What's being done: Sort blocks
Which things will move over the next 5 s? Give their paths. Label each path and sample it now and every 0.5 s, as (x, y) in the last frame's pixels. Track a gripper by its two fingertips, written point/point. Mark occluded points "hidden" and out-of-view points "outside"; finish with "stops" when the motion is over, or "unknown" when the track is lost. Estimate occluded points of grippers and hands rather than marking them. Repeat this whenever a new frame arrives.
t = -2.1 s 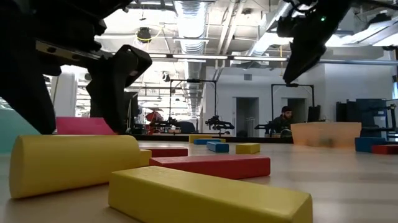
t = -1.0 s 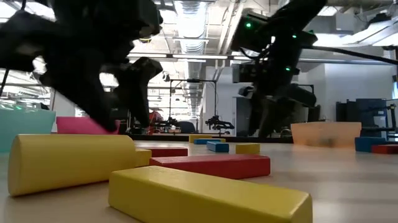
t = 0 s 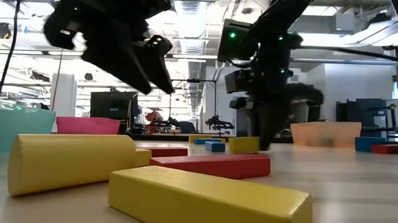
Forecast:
small yellow block: (245, 145) (239, 60) (235, 9) hidden (229, 6) (235, 2) (239, 1) (237, 1) (238, 1) (236, 1) (186, 16)
robot's left gripper: (168, 90)/(148, 91) (203, 58)/(198, 58) outside outside outside outside outside outside outside outside outside
robot's right gripper: (262, 149)/(259, 149) (235, 68)/(233, 69) outside/(231, 1) outside (231, 5)/(229, 7) outside outside outside outside outside (248, 17)/(236, 26)

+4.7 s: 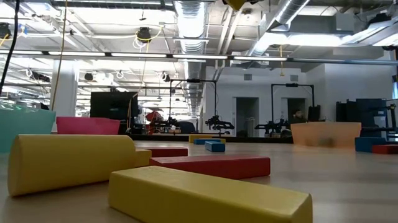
small yellow block: (236, 1) (153, 26) (54, 61) (9, 74) hidden hidden hidden hidden hidden hidden hidden
long red block: (210, 167) (210, 167) (210, 167) (210, 167) (210, 167) (210, 167) (210, 167) (210, 167) (206, 168) (203, 167) (200, 112)
robot's left gripper: outside (150, 1)/(148, 1) (52, 58)/(48, 58) (1, 72)/outside (5, 75)/outside (21, 76)/outside (59, 68)/(34, 59) (80, 51)/(53, 37) (87, 43)/(59, 28) (94, 38)/(67, 22) (133, 31)/(118, 23)
robot's right gripper: outside (249, 23)/(237, 33) (249, 23)/(237, 32) (253, 18)/(239, 29) (258, 13)/(242, 26) (278, 24)/(246, 45) (273, 118)/(231, 120) (274, 187)/(233, 172) (257, 180)/(242, 174) (256, 177)/(241, 172) (223, 69)/(216, 70)

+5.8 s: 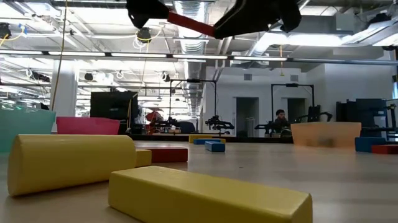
long red block: (194, 25) (193, 16) (192, 14) (192, 16) (192, 19) (194, 23) (195, 24) (195, 19) (172, 58) (125, 86) (96, 102)
robot's left gripper: (171, 16)/outside (176, 19)/outside (176, 19)/outside (189, 25)/(188, 10) (193, 27)/(192, 16) (192, 28)/(191, 16) (190, 27)/(189, 17) (187, 27)/(186, 22) (171, 62)/(171, 60) (112, 84)/(113, 85) (85, 97)/(86, 99)
robot's right gripper: (215, 35)/(214, 32) (216, 27)/(215, 23) (211, 18)/(211, 14) (207, 14)/(207, 10) (213, 28)/(212, 23) (217, 35)/(216, 30) (222, 41)/(220, 36) (230, 57)/(226, 47) (235, 59)/(233, 49) (245, 55)/(241, 47) (248, 52)/(244, 45)

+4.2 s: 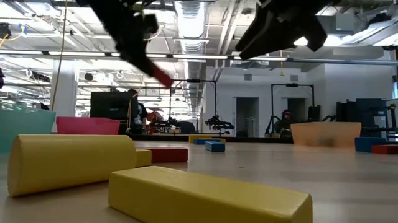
long red block: (157, 73) (103, 95) (90, 108) hidden hidden hidden hidden hidden hidden hidden hidden
robot's left gripper: (150, 75)/(151, 74) (96, 88)/(97, 90) (81, 103)/(82, 104) (84, 102)/(89, 108) (106, 90)/(111, 92) (117, 68)/(119, 64) (124, 58)/(121, 50) (134, 77)/(125, 69) (141, 98)/(128, 93) (150, 91)/(136, 86) (151, 91)/(136, 86)
robot's right gripper: (240, 57)/(237, 49) (246, 54)/(242, 46) (252, 51)/(248, 45) (260, 56)/(255, 50) (260, 56)/(255, 50) (267, 59)/(259, 56) (322, 92)/(304, 91) outside outside outside outside

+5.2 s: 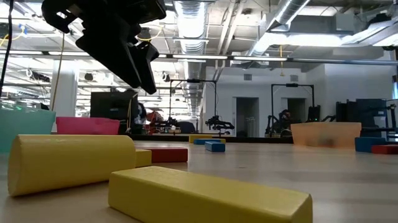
robot's left gripper: (151, 91)/(137, 86) (151, 90)/(137, 85) (152, 90)/(138, 85) (155, 88)/(141, 82) (193, 49)/(184, 37) outside outside outside outside outside outside
robot's right gripper: outside outside outside outside outside outside/(286, 3) outside outside outside outside outside

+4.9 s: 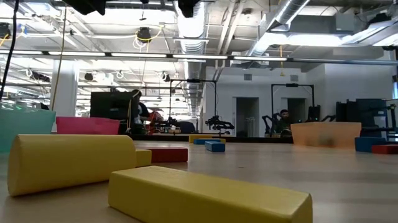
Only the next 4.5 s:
thick yellow block: hidden hidden (80, 43) (55, 56) (23, 73) (4, 84) hidden hidden hidden hidden
robot's left gripper: outside (190, 1)/outside (99, 40)/(92, 34) (19, 74)/(7, 69) outside outside outside outside (7, 86)/outside (4, 77)/outside
robot's right gripper: outside outside (274, 22)/(269, 33) (277, 24)/(272, 35) (280, 39)/(273, 48) (275, 77)/(264, 78) (263, 76)/(247, 79) (250, 80)/(233, 84) (229, 79)/(213, 86) (197, 112)/(185, 117)

